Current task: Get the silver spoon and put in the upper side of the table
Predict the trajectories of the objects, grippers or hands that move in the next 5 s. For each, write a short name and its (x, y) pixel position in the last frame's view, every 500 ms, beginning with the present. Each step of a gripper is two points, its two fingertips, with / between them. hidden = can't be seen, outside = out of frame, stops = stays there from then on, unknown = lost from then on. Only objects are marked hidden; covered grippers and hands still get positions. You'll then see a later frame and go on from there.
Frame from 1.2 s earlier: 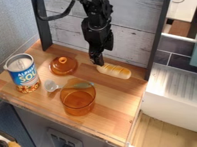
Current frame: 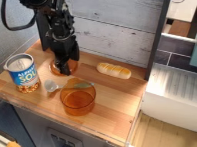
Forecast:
silver spoon with teal handle: (68, 86) (68, 86) (68, 86) (68, 85) (68, 81) (64, 74) (56, 68) (77, 66) (105, 70) (134, 74) (150, 77)
orange transparent pot: (78, 98) (80, 99) (86, 101) (94, 103) stops
black robot gripper: (67, 75)/(76, 60) (64, 87)/(74, 72) (72, 92)/(80, 77) (83, 92)/(89, 79) (86, 86)/(90, 79) (81, 80)/(85, 76) (74, 73)/(78, 68) (94, 70)/(98, 65) (124, 74)/(128, 69) (153, 78)/(157, 72) (169, 81)/(173, 76)

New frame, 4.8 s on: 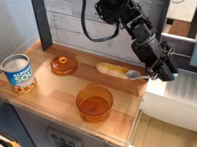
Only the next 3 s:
silver spoon with teal handle: (151, 76) (148, 78) (145, 80) (128, 72) (103, 59) (99, 63) (96, 66)
toy bread loaf: (113, 71) (111, 70) (108, 69) (103, 64) (97, 57) stops
black robot gripper: (170, 80)/(175, 74) (166, 83)/(171, 78) (162, 87)/(167, 81) (145, 78)/(149, 73) (119, 62)/(122, 57) (115, 70)/(118, 64) (113, 74)/(116, 69)

